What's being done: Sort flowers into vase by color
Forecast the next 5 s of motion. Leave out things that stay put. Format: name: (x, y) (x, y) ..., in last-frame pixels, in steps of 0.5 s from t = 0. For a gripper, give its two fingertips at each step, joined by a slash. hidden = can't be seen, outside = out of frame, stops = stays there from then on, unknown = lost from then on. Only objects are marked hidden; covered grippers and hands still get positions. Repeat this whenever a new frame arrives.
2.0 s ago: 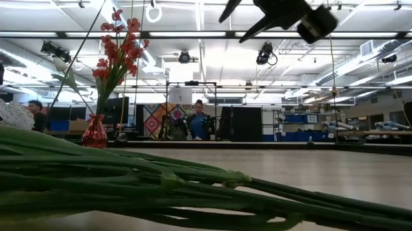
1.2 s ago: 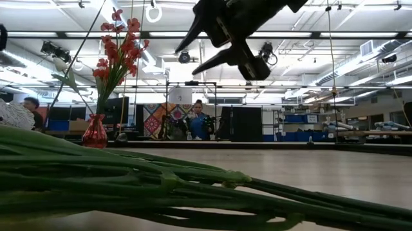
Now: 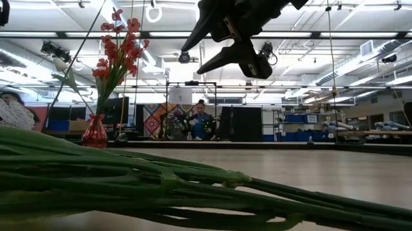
robot's left gripper: outside outside (55, 12)/outside (53, 53)/(63, 42) (31, 95)/(50, 90) (28, 102)/(50, 96) (2, 126)/(30, 120) outside outside (51, 120)/(53, 118) (96, 25)/(97, 23)
robot's right gripper: (183, 50)/(198, 71) (193, 67)/(212, 87) (196, 75)/(215, 92) (196, 81)/(212, 96) (180, 67)/(194, 83) (179, 64)/(192, 81) (180, 65)/(193, 82) (187, 72)/(200, 88) (190, 77)/(203, 92) stops

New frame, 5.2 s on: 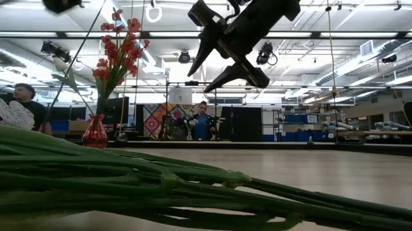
robot's right gripper: (188, 76)/(204, 91) (188, 72)/(205, 88) (189, 64)/(207, 82) (189, 55)/(207, 74) (190, 52)/(206, 71) (188, 50)/(205, 69) (184, 44)/(200, 64) (183, 41)/(200, 62) (162, 6)/(177, 33) (159, 27)/(170, 50) (159, 19)/(167, 43)

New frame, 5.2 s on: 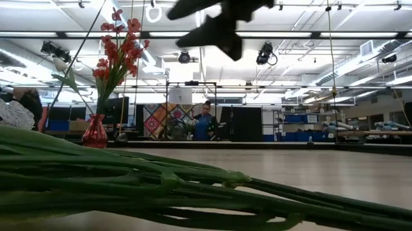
white flower bunch with green stems: (129, 180) (129, 180) (129, 181) (125, 167) (119, 103) (132, 25) (147, 4) (136, 5) (124, 6) (84, 13) hidden
robot's left gripper: outside outside (117, 6)/outside (97, 16)/outside (97, 8)/outside outside outside outside outside outside outside
robot's right gripper: (167, 17)/(175, 43) (182, 30)/(205, 75) (162, 225)/(224, 214) (195, 218)/(200, 217) (151, 134)/(154, 134) (156, 29)/(158, 30) outside outside outside (129, 5)/(138, 20) (144, 29)/(156, 41)

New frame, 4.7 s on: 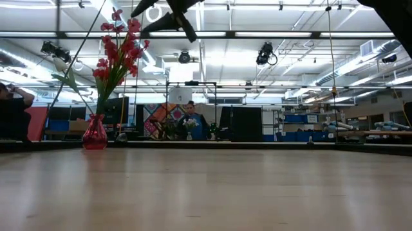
robot's right gripper: (134, 14)/(144, 29) (153, 39)/(166, 50) (155, 34)/(170, 45) (160, 35)/(176, 47) (157, 36)/(174, 48) (159, 38)/(177, 52) (164, 38)/(182, 52) (166, 40)/(184, 53) (165, 29)/(181, 41) outside outside

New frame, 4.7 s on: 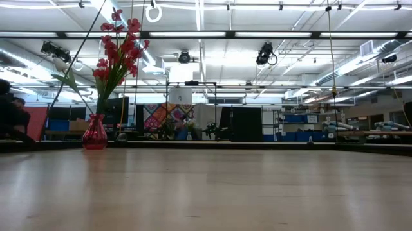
robot's left gripper: outside outside outside (106, 2)/(106, 2) (91, 9)/(91, 9) (99, 26)/(99, 26) (98, 40)/(98, 40) (103, 41)/(103, 41) (104, 48)/(102, 46) stops
robot's right gripper: outside outside outside outside (319, 6)/(319, 6) (321, 34)/(321, 34) (321, 44)/(321, 44) (318, 54)/(317, 54) stops

